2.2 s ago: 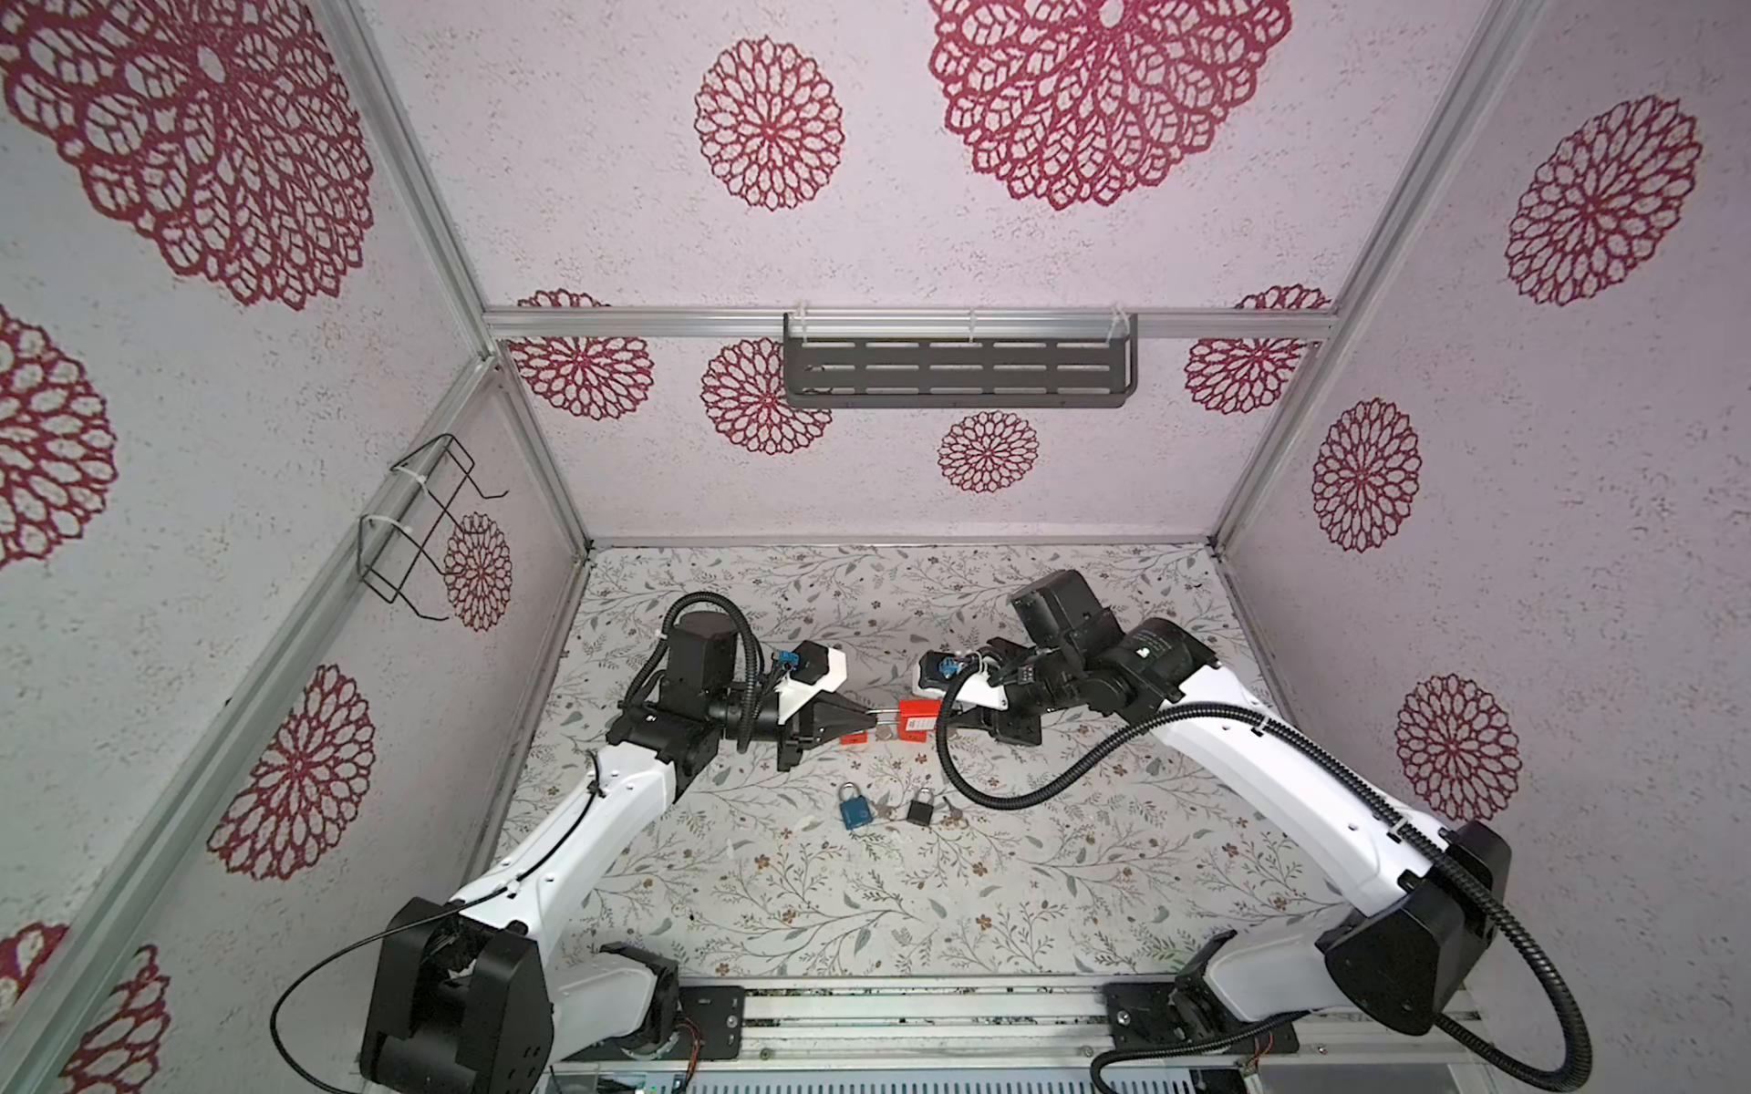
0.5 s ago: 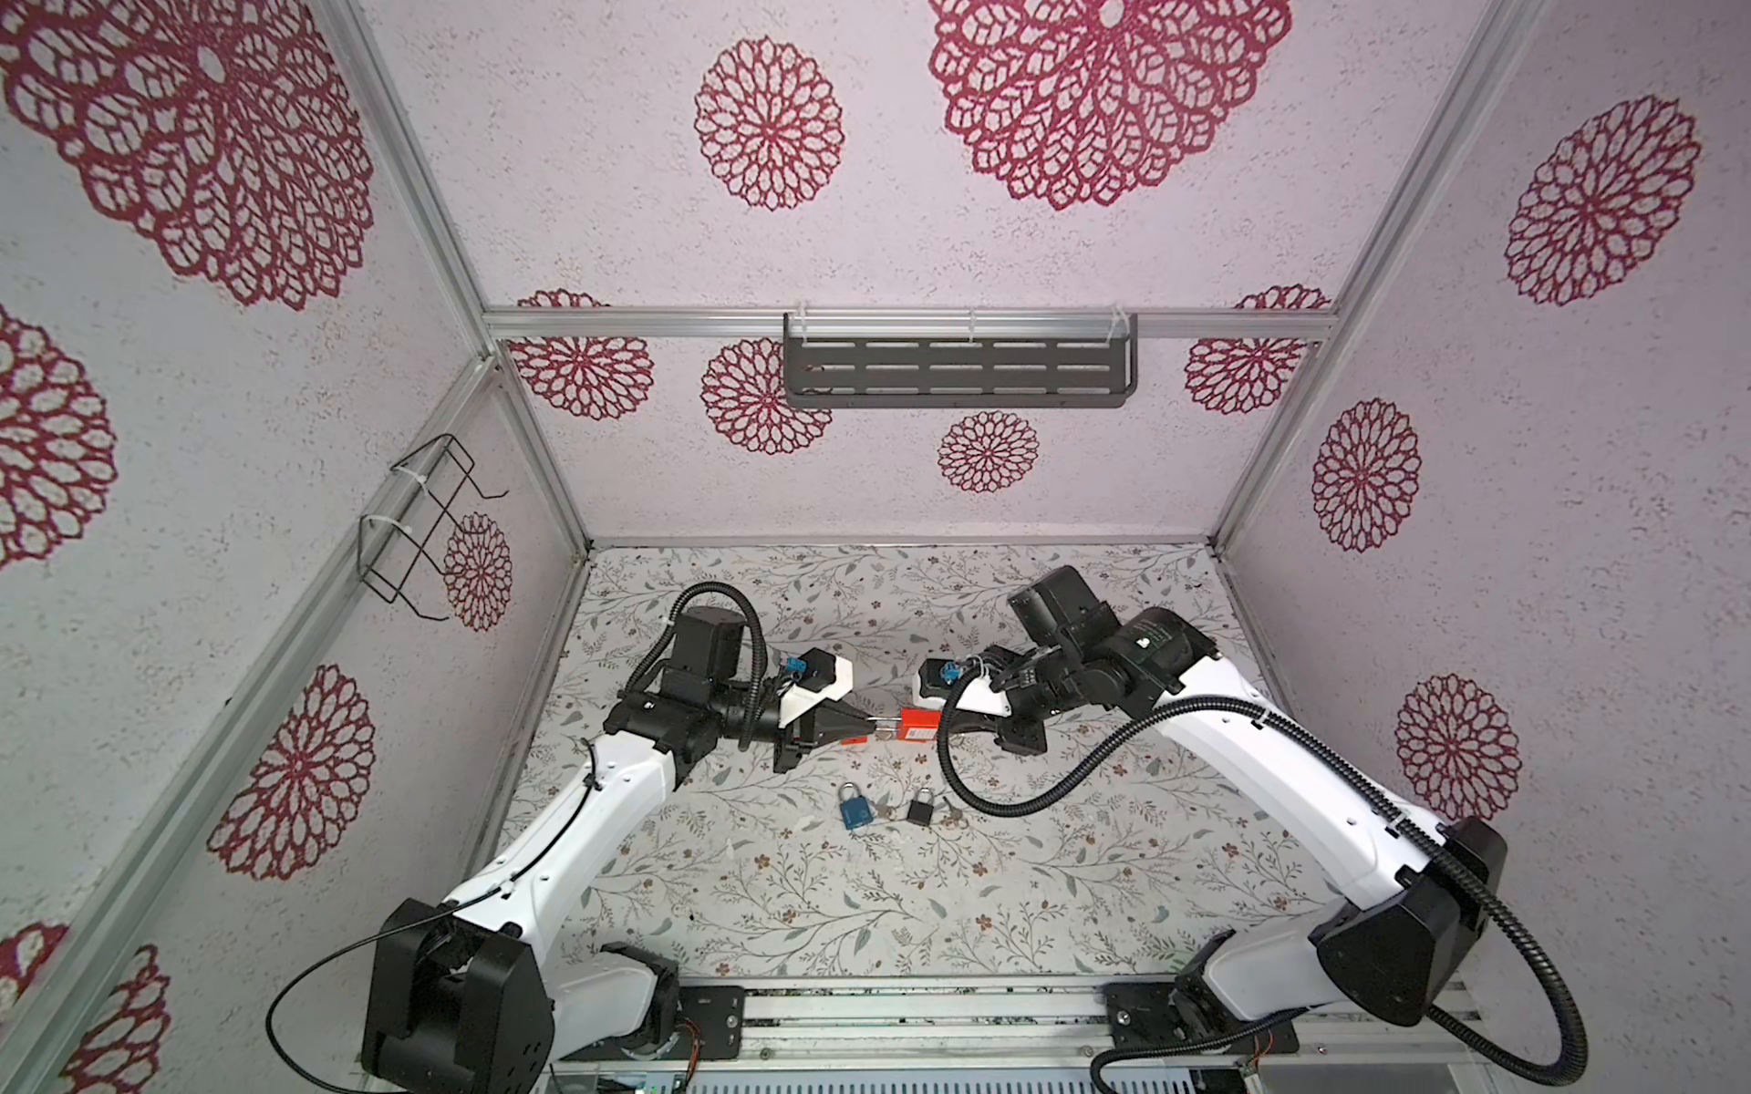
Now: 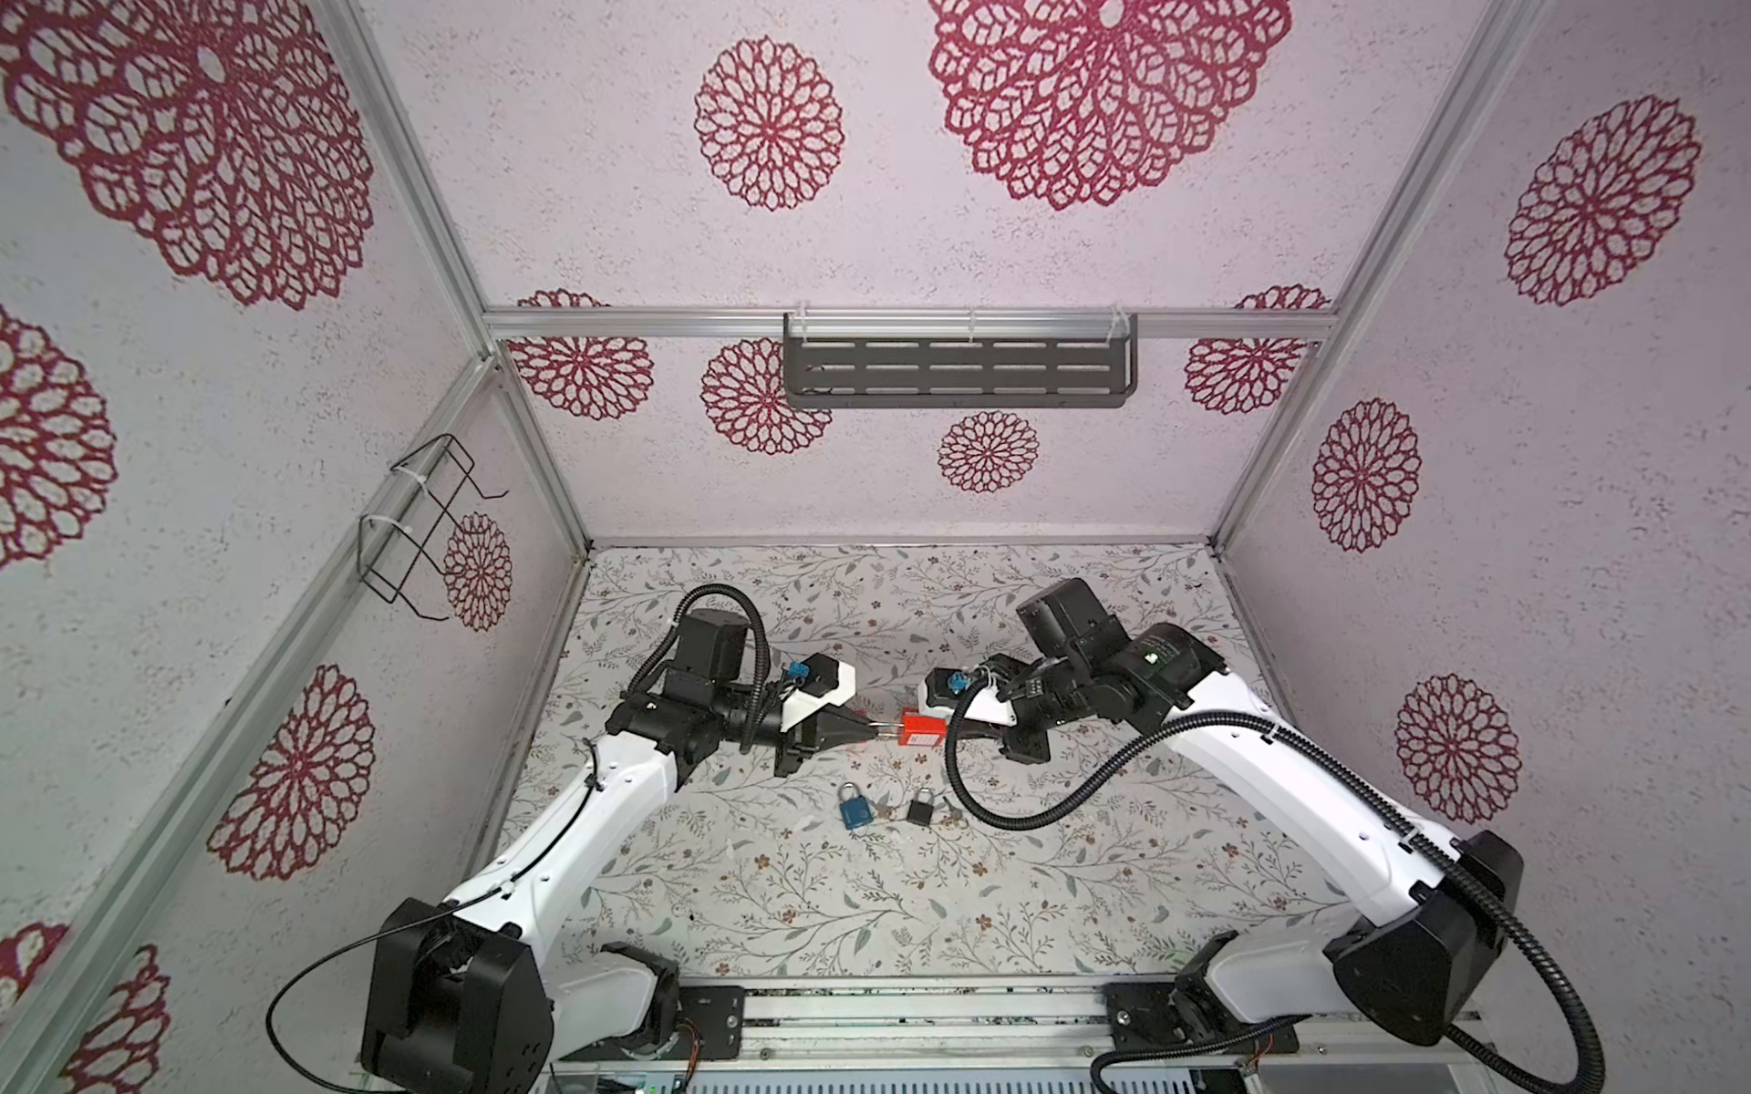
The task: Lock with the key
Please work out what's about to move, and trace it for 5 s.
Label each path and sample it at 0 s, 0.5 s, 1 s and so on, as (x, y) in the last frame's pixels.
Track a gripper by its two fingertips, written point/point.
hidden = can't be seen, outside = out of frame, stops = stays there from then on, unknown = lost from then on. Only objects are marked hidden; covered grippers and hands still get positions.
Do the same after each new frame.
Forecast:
red padlock: (914, 728) (914, 728) (914, 730) (916, 730) (916, 728) (915, 730) (908, 728) (914, 729) (905, 735) (868, 752) (824, 786)
robot's left gripper: (874, 728)/(874, 731) (875, 729)/(875, 732) (875, 730)/(875, 733) (876, 728)/(876, 731) (876, 727)/(876, 730) (875, 729)/(875, 732) (872, 727)/(872, 730) (877, 726)/(877, 729) (861, 735)/(861, 738) (832, 726)/(832, 728) (796, 777)/(796, 780)
robot's right gripper: (954, 733)/(954, 731) (955, 735)/(955, 733) (964, 741)/(962, 713) (962, 744)/(961, 716) (956, 743)/(956, 735) (958, 741)/(958, 739) (955, 740)/(955, 739) (964, 734)/(963, 732) (975, 753)/(975, 752) (989, 753)/(989, 751) (941, 749)/(941, 747)

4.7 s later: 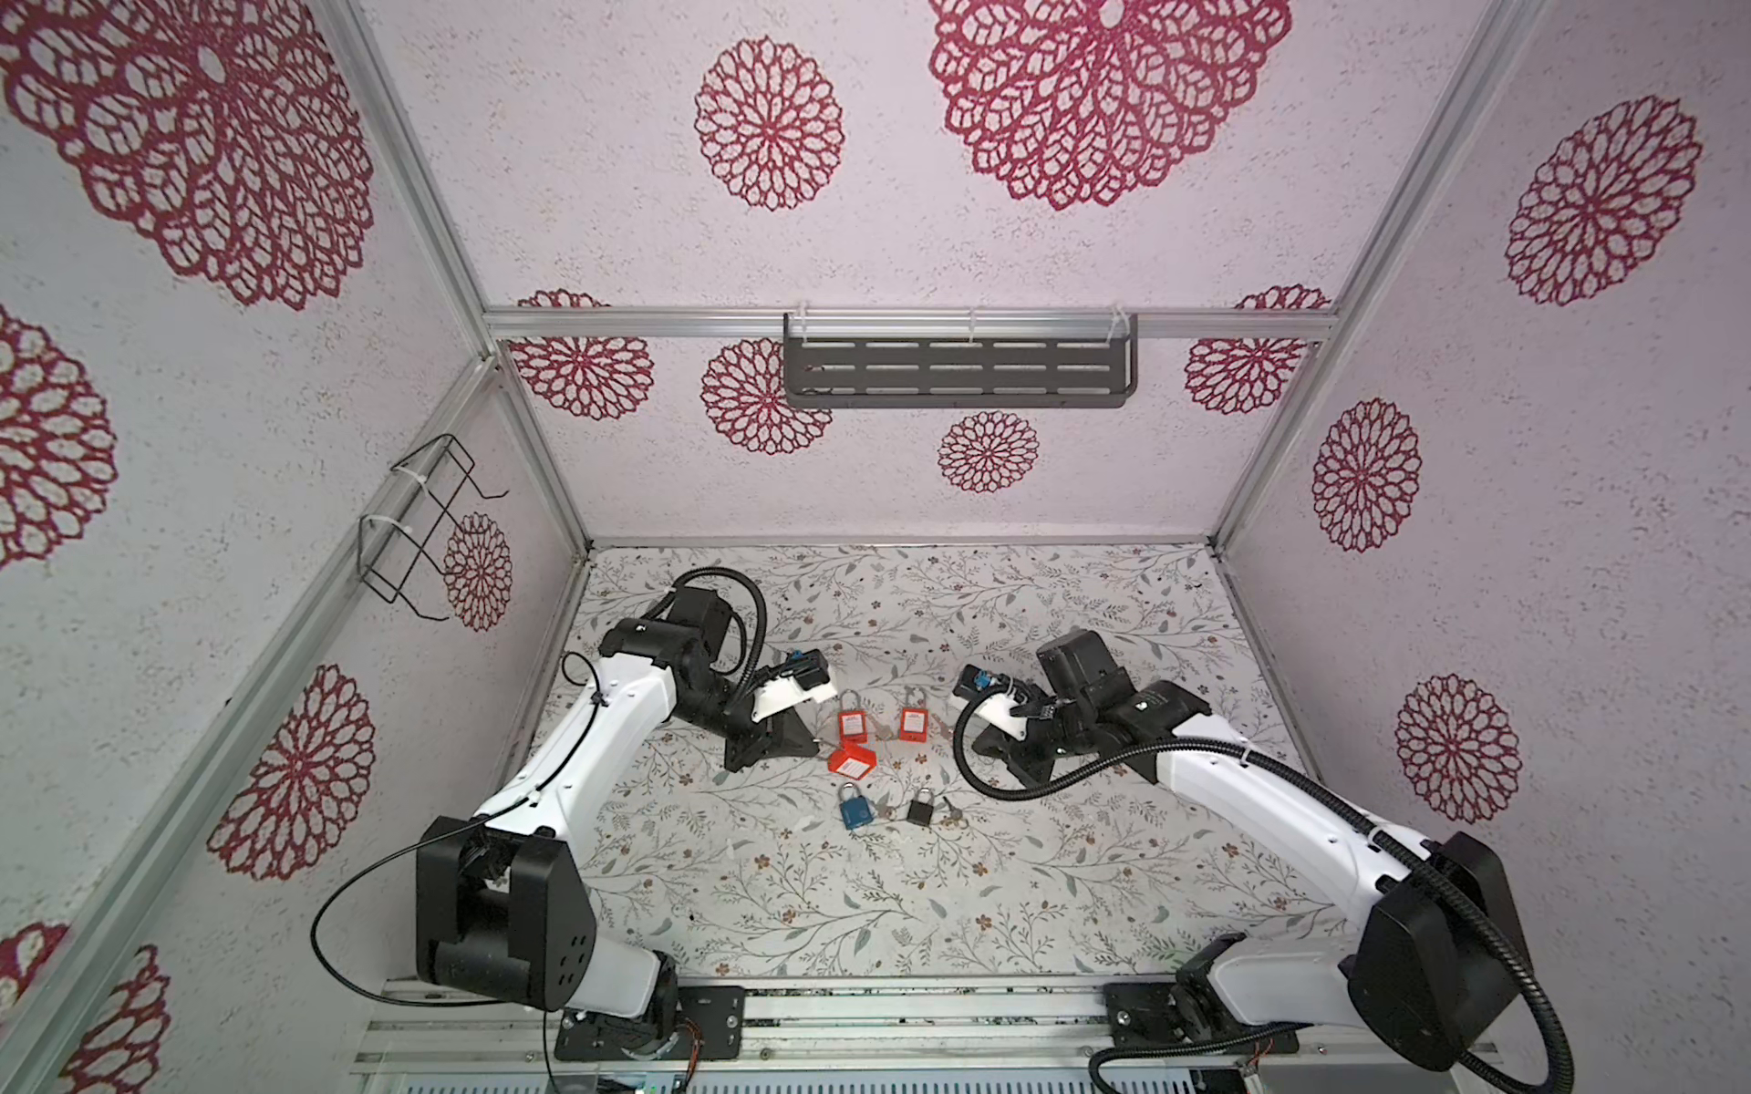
red padlock: (848, 760) (807, 803) (783, 818) (771, 814) (771, 808) stops
robot's left gripper: (816, 748)/(816, 751) (785, 799)/(785, 801) (756, 815)/(756, 817) (760, 790)/(762, 796) (768, 764)/(773, 776) (757, 717)/(770, 738) (697, 692)/(732, 714) (689, 698)/(729, 718) (690, 697)/(730, 716) (698, 708)/(737, 723) (700, 712)/(738, 726)
robot's right gripper: (976, 748)/(977, 747) (935, 752)/(935, 750) (933, 764)/(934, 763) (932, 771)/(932, 770) (920, 767)/(921, 766) (877, 776)/(877, 775) (818, 793)/(819, 792) (806, 803)/(806, 802) (810, 796)/(811, 795) (830, 809)/(831, 808) (816, 800)/(817, 799)

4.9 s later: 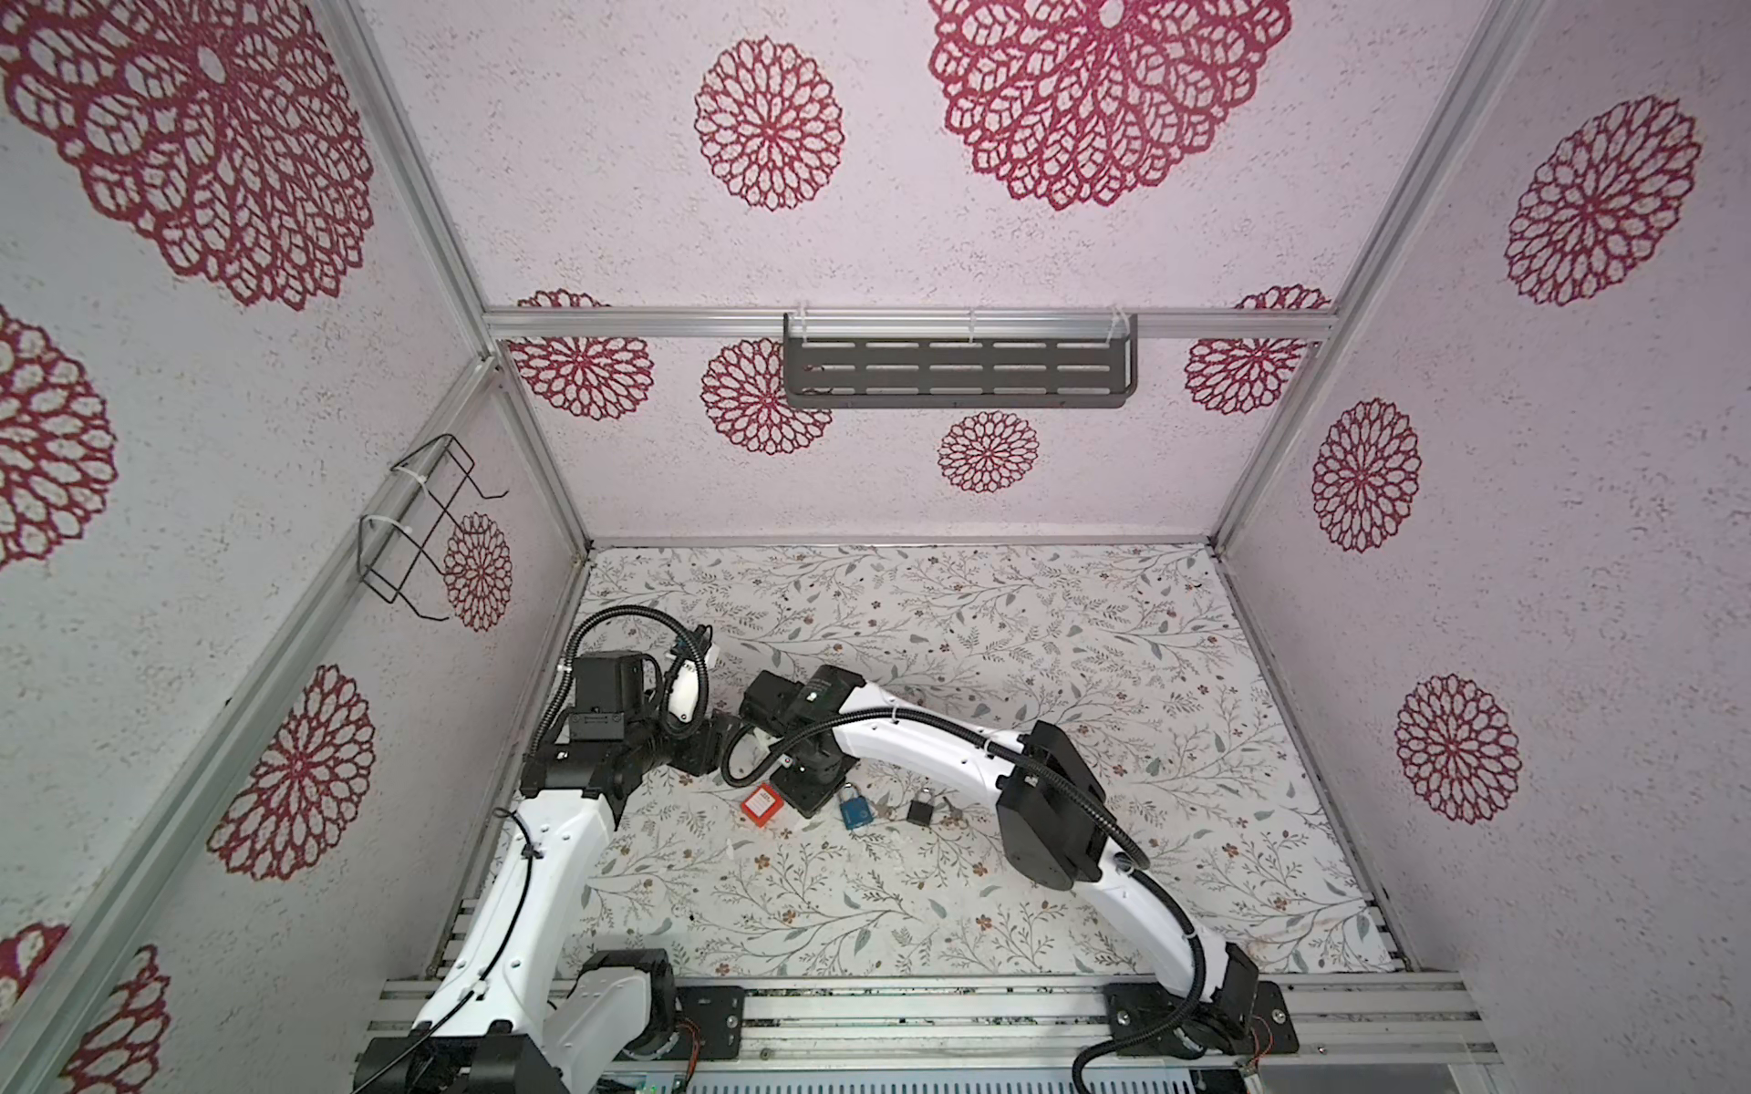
robot's left gripper: (699, 710)/(738, 724) (703, 724)/(741, 735) (710, 728)/(746, 737) (713, 734)/(749, 742) (715, 744)/(750, 750) (722, 748)/(755, 752) (737, 760)/(768, 766) (741, 772)/(765, 775) (740, 782)/(766, 781) (734, 799)/(760, 794) (728, 795)/(756, 788)
robot's right gripper: (812, 796)/(813, 794) (834, 808)/(834, 807) (832, 792)/(833, 792) (833, 784)/(834, 783) (819, 794)/(837, 779) (819, 743)/(841, 725) (884, 758)/(906, 740) (901, 753)/(924, 735) (912, 754)/(936, 737) stops

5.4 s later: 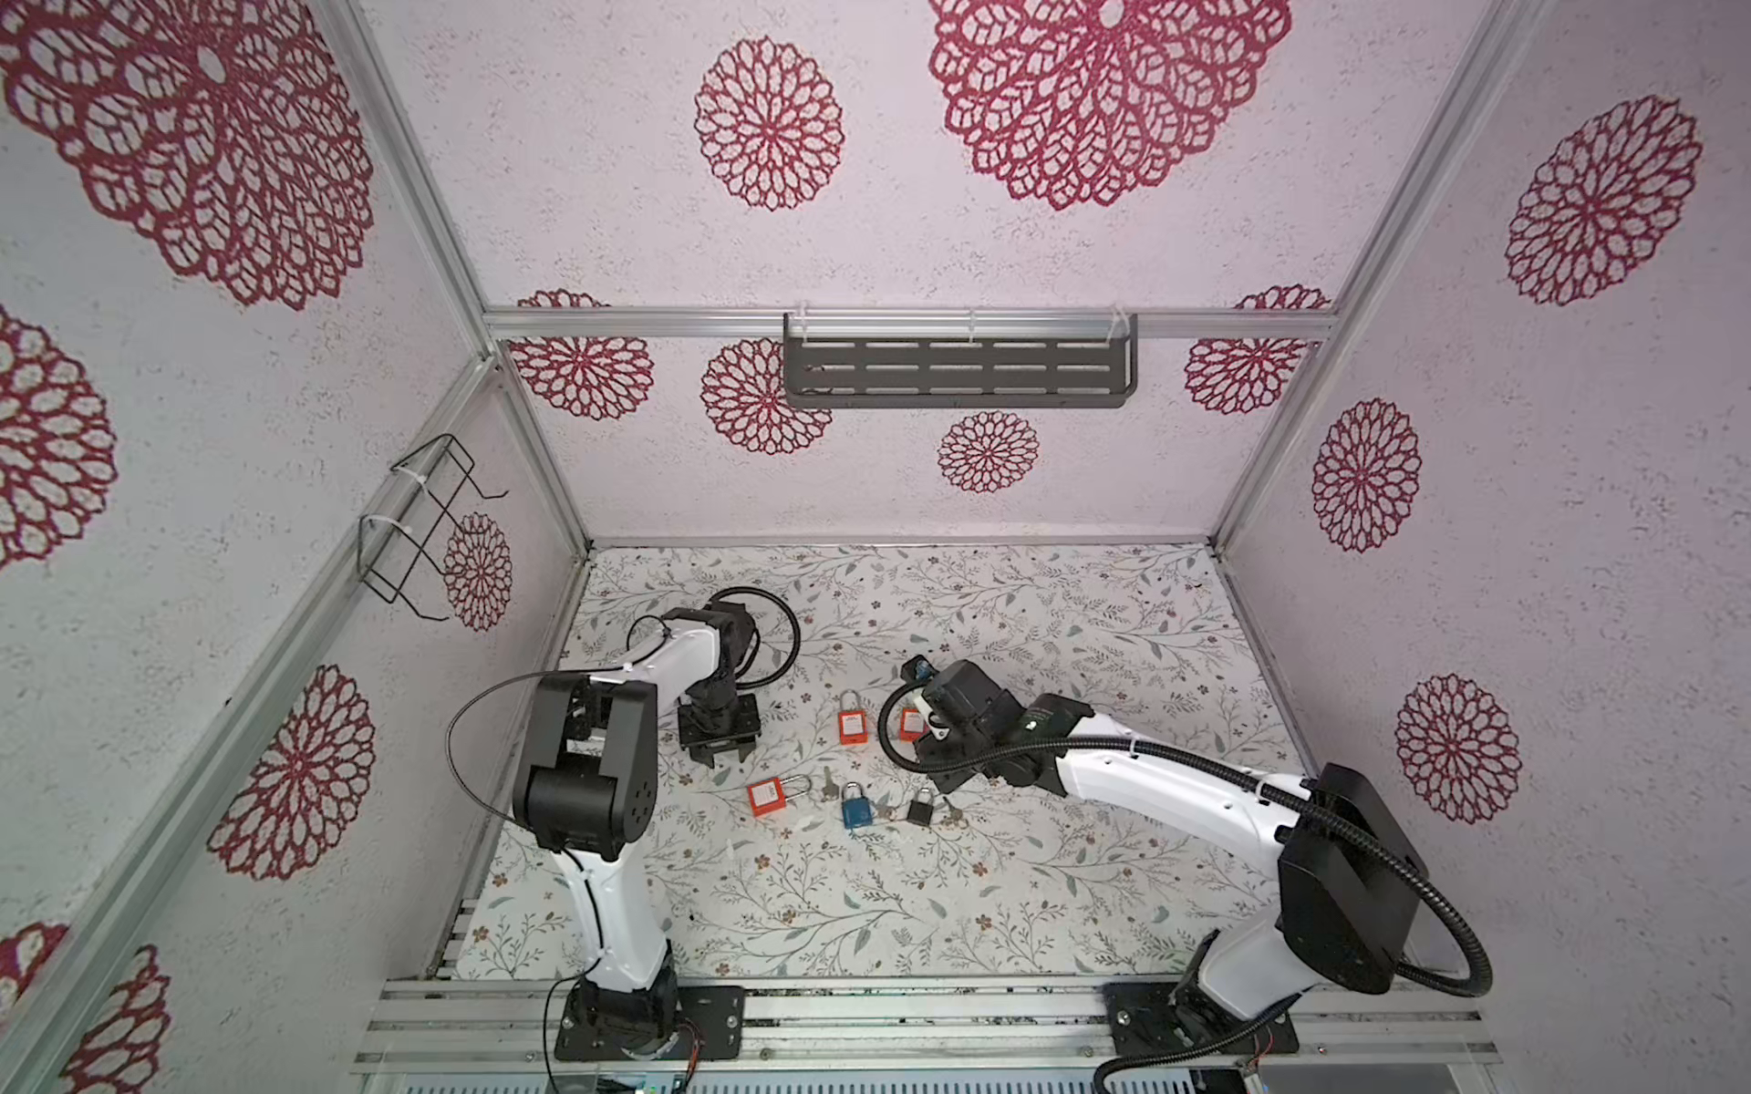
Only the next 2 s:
robot's left gripper: (714, 766)/(742, 760) (717, 788)/(746, 782) (728, 814)/(756, 807) (726, 817)/(762, 807) (625, 697)/(695, 679)
robot's right gripper: (921, 753)/(945, 738) (922, 753)/(946, 737) (922, 752)/(946, 737) (946, 742)/(982, 722) (1116, 690)/(1187, 692)

